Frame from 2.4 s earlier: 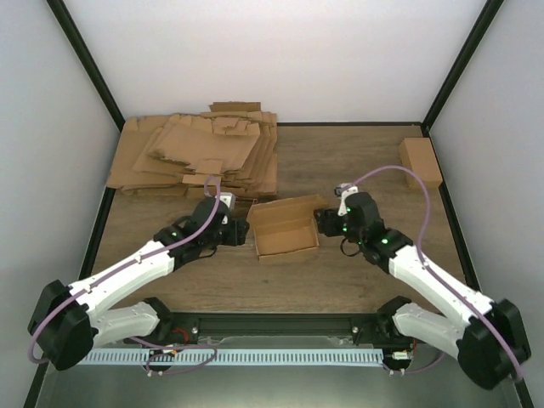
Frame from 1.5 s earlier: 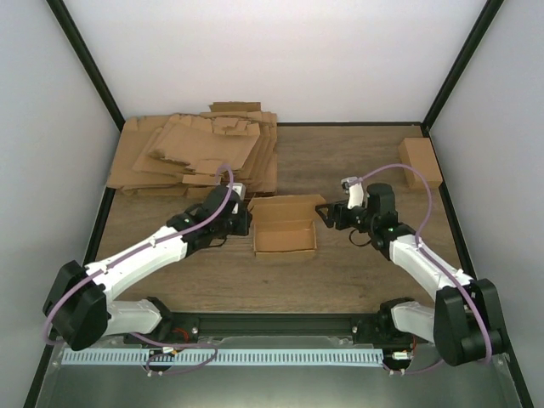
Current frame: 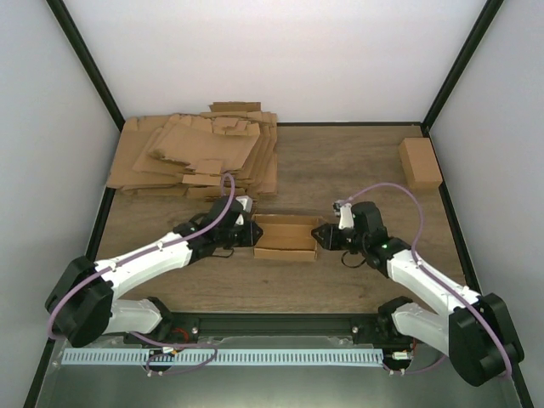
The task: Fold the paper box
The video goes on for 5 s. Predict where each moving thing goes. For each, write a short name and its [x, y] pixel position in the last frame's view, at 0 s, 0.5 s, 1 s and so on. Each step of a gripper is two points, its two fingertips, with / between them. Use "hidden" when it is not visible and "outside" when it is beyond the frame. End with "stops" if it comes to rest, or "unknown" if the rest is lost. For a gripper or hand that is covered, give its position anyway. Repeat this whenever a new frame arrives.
robot's left gripper: [258, 232]/[262, 232] [250, 242]/[258, 242] [228, 239]/[239, 238] [220, 216]/[245, 206] [243, 219]/[262, 204] [239, 220]/[259, 204] [223, 196]/[235, 183] [211, 175]/[221, 162] [219, 211]/[238, 196] [221, 219]/[242, 206] [222, 224]/[243, 211]
robot's right gripper: [312, 233]/[319, 233] [311, 239]/[324, 239] [310, 240]/[326, 240] [316, 209]/[338, 218] [316, 202]/[335, 216] [316, 202]/[336, 216] [322, 200]/[343, 213] [325, 196]/[347, 209] [327, 198]/[348, 209] [330, 201]/[353, 212] [326, 202]/[349, 213]

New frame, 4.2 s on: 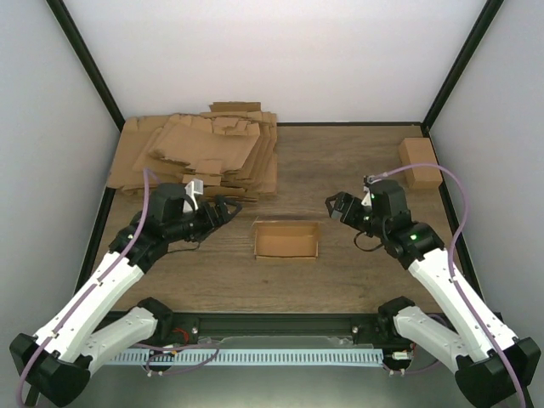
brown cardboard box with lid: [286, 239] [286, 239] [286, 239] [286, 239] [286, 239] [287, 239] [290, 241] [294, 243] [296, 245] [297, 247] [298, 249]
robot's left gripper: [221, 221]/[241, 206] [221, 220]/[242, 207] [226, 224]/[246, 211] [234, 225]/[254, 210] [240, 225]/[259, 210] [244, 225]/[260, 211] [251, 225]/[264, 209] [263, 228]/[275, 212] [266, 231]/[277, 219] [257, 246]/[268, 237] [255, 244]/[264, 238]
robot's right gripper: [327, 200]/[350, 211] [329, 201]/[352, 212] [326, 204]/[349, 216] [326, 206]/[348, 219] [325, 211]/[346, 223] [323, 216]/[342, 230] [313, 215]/[329, 230] [311, 219]/[324, 234] [314, 223]/[328, 237] [321, 234]/[333, 244] [324, 236]/[336, 244]

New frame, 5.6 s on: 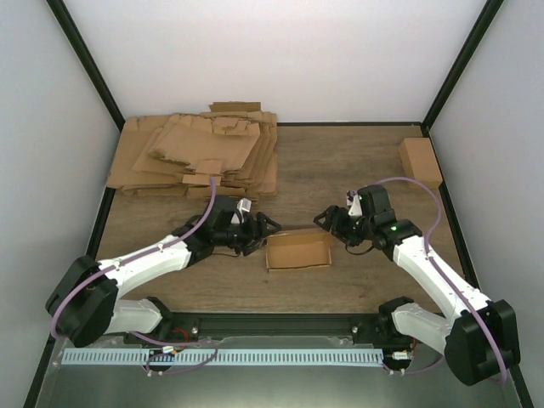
robot's left gripper: [267, 241]/[281, 228] [270, 239]/[283, 225] [268, 248]/[279, 239] [267, 257]/[278, 250] [266, 257]/[276, 251] [260, 261]/[271, 257] [257, 255]/[269, 251] [258, 260]/[270, 256] [260, 257]/[270, 253] [259, 255]/[268, 252] [257, 244]/[269, 240]
robot's right gripper: [314, 220]/[329, 231] [312, 221]/[327, 232] [315, 233]/[328, 242] [318, 244]/[329, 252] [317, 245]/[327, 252] [317, 256]/[327, 263] [320, 240]/[336, 248] [324, 254]/[336, 260] [321, 255]/[330, 259] [319, 253]/[328, 257] [317, 246]/[328, 251]

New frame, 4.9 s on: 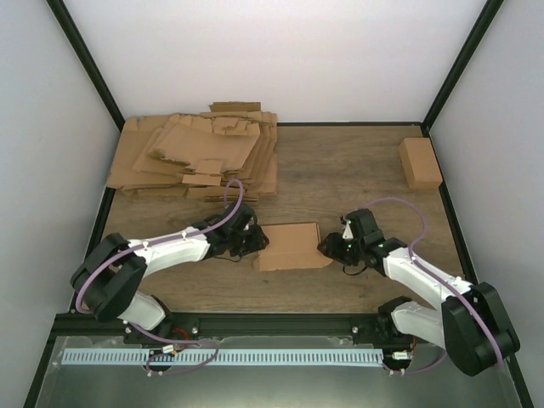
brown cardboard box with lid: [291, 247] [290, 245] [290, 245] [290, 245] [290, 245] [290, 245] [290, 245] [290, 245] [290, 245] [283, 250] [277, 255]
robot's left gripper: [258, 245]/[269, 241] [251, 240]/[269, 235] [234, 234]/[261, 230] [246, 246]/[269, 251] [247, 264]/[265, 271] [247, 265]/[264, 267] [255, 263]/[267, 262] [259, 265]/[270, 264] [256, 254]/[267, 252] [247, 238]/[258, 235] [244, 238]/[256, 237]
robot's right gripper: [318, 247]/[328, 252] [318, 242]/[337, 248] [316, 231]/[342, 239] [311, 224]/[337, 226] [292, 218]/[312, 213] [291, 217]/[313, 212] [308, 228]/[328, 228] [315, 245]/[331, 248] [301, 221]/[320, 220] [293, 221]/[308, 221] [298, 235]/[310, 235]

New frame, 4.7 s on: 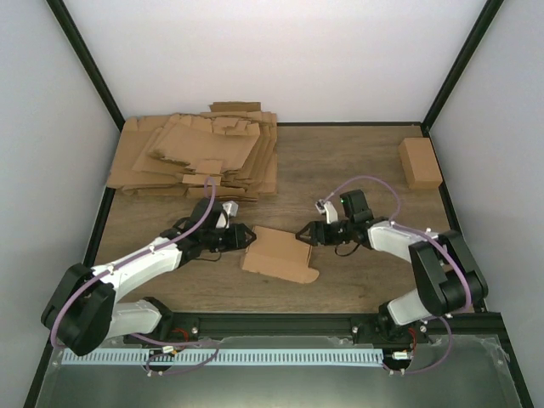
brown cardboard box with lid: [278, 254] [277, 255] [278, 250] [279, 244] [283, 229] [284, 226] [284, 226] [283, 229] [280, 237] [278, 242] [276, 243]
robot's left gripper: [244, 239]/[256, 237] [243, 236]/[257, 235] [243, 239]/[258, 240] [242, 240]/[258, 240] [247, 239]/[260, 239] [259, 249]/[265, 248] [274, 239]/[280, 238] [276, 241]/[283, 241] [275, 257]/[283, 256] [274, 261]/[282, 260] [269, 260]/[278, 259]
robot's right gripper: [297, 236]/[310, 236] [296, 231]/[306, 231] [294, 235]/[301, 236] [294, 233]/[299, 233] [299, 229]/[304, 230] [298, 222]/[305, 223] [292, 213]/[298, 213] [281, 223]/[287, 223] [274, 230]/[279, 228] [271, 234]/[275, 232] [276, 222]/[283, 220]

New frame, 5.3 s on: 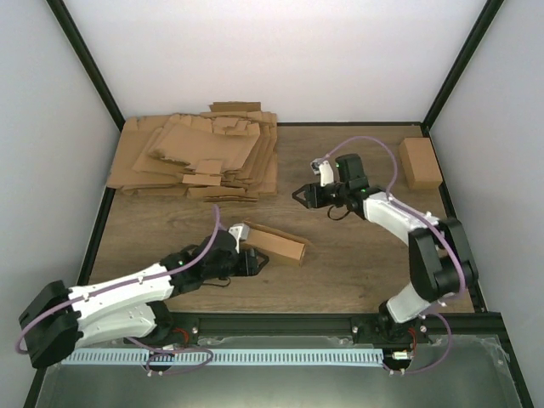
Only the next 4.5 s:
robot's left gripper: [256, 260]/[268, 259] [230, 223]/[244, 221] [232, 233]/[246, 233] [235, 237]/[248, 237] [238, 239]/[249, 239] [239, 238]/[249, 237] [241, 238]/[250, 237] [241, 238]/[250, 236] [237, 233]/[249, 231] [230, 210]/[244, 210]
robot's right gripper: [293, 196]/[304, 194] [302, 200]/[322, 197] [309, 236]/[328, 237] [306, 257]/[322, 262] [304, 254]/[316, 259] [303, 253]/[312, 257] [301, 252]/[309, 255] [301, 245]/[309, 248] [301, 243]/[314, 245] [301, 247]/[318, 247]

